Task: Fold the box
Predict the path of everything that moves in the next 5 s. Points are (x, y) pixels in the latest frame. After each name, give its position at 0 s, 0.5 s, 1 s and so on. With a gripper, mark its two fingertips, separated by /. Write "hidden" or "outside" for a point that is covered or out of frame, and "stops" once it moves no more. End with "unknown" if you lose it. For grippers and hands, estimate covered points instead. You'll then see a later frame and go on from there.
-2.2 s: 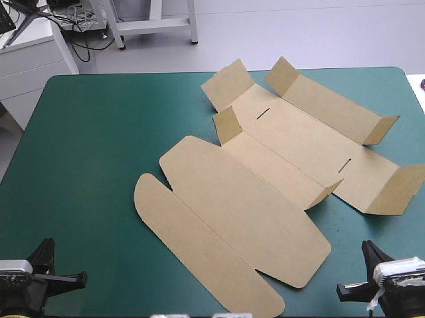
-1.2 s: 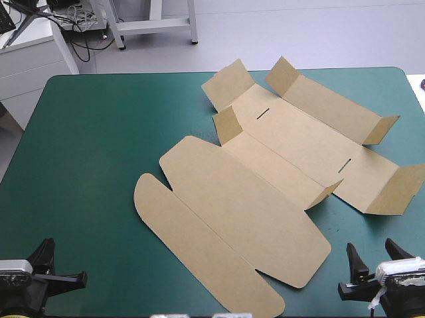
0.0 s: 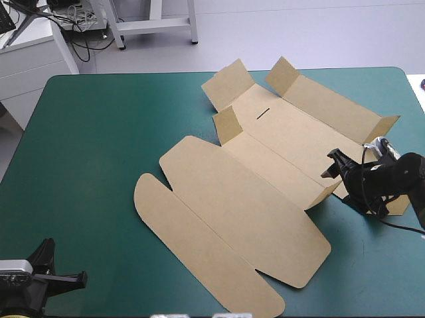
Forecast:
brown cardboard box: (271, 180) (264, 186) (258, 191) (249, 196) (234, 204) (226, 208) stops
left gripper: (46, 239)/(52, 239) (46, 239)/(52, 239) (46, 239)/(52, 239) (46, 239)/(52, 239) (46, 239)/(52, 239) (46, 239)/(52, 239) (46, 239)/(52, 239) (46, 239)/(52, 239) (45, 239)/(53, 239) (43, 239)/(54, 239) (30, 238)/(69, 235)
right gripper: (322, 176)/(339, 189) (318, 174)/(329, 184) (313, 173)/(319, 179) (302, 167)/(304, 169) (264, 152)/(266, 151) (239, 143)/(240, 139) (232, 143)/(232, 136) (224, 143)/(224, 133) (255, 141)/(261, 132) (293, 137)/(304, 131) (332, 197)/(340, 195)

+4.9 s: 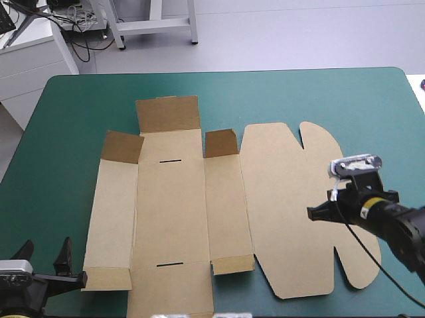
left gripper: (29, 240)/(68, 237) (31, 231)/(69, 228) (49, 228)/(84, 225) (69, 235)/(93, 233) (87, 240)/(100, 242) (103, 240)/(111, 240) (113, 242)/(118, 240) (120, 244)/(124, 242) (123, 210)/(126, 209) (138, 157)/(141, 158) (167, 136)/(169, 139)
right gripper: (328, 192)/(336, 190) (348, 218)/(354, 216) (359, 236)/(364, 234) (362, 240)/(367, 238) stops

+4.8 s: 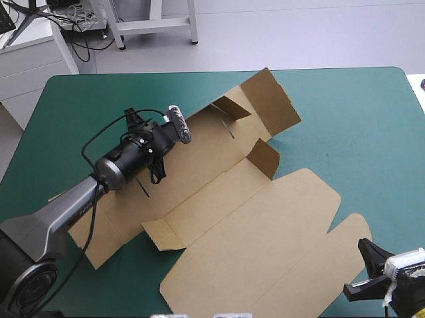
brown cardboard box: (222, 207) (229, 209) (233, 212) (238, 215) (240, 217) (238, 215) (236, 214) stops
left gripper: (161, 138)/(163, 140) (175, 134)/(176, 138) (184, 138)/(185, 142) (194, 143)/(193, 147) (199, 146)/(198, 150) (196, 145)/(196, 149) (193, 145)/(193, 149) stops
right gripper: (359, 240)/(365, 238) (359, 240)/(365, 238) (358, 241)/(367, 238) (356, 241)/(369, 238) (352, 226)/(365, 223) (341, 182)/(351, 179) (331, 137)/(336, 135) (322, 105)/(326, 103) (317, 91)/(320, 90) (317, 106)/(320, 105) (317, 122)/(320, 121)

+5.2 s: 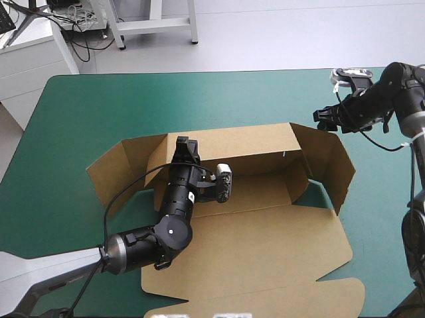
right gripper: (317, 128)/(321, 127) (315, 157)/(318, 153) (306, 171)/(309, 167) (294, 177)/(296, 173) (281, 183)/(284, 179) (281, 175)/(284, 171) (281, 167)/(285, 163) (278, 165)/(282, 161) (270, 168)/(274, 165) (263, 171)/(267, 168) (279, 183)/(283, 180)

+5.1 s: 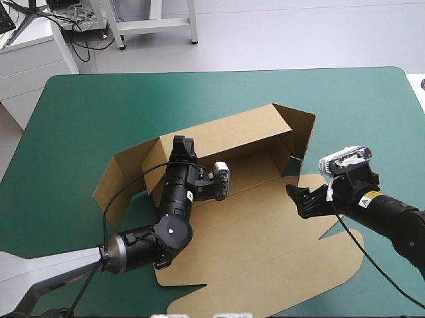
brown cardboard box: (234, 207) (235, 207) (240, 211) (239, 219) stops
left gripper: (189, 142)/(189, 146) (190, 142)/(190, 146) (197, 143)/(197, 147) (198, 152)/(198, 157) (200, 148)/(199, 153) stops
right gripper: (287, 187)/(291, 185) (293, 193)/(297, 191) (301, 188)/(305, 185) (305, 175)/(309, 173) (308, 171)/(312, 168) (313, 161)/(317, 158) (321, 129)/(325, 126) (324, 114)/(327, 111) (321, 128)/(324, 124) (321, 148)/(324, 145) (320, 164)/(323, 161)

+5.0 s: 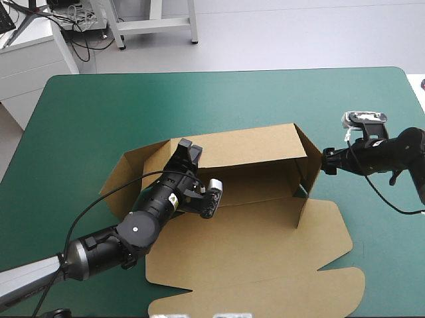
right gripper: (321, 164)/(323, 160) (310, 175)/(313, 171) (298, 177)/(301, 173) (286, 177)/(288, 173) (274, 176)/(276, 172) (278, 170)/(281, 167) (285, 168)/(289, 165) (283, 169)/(286, 166) (278, 173)/(281, 170) (278, 181)/(280, 178) (284, 193)/(286, 189)

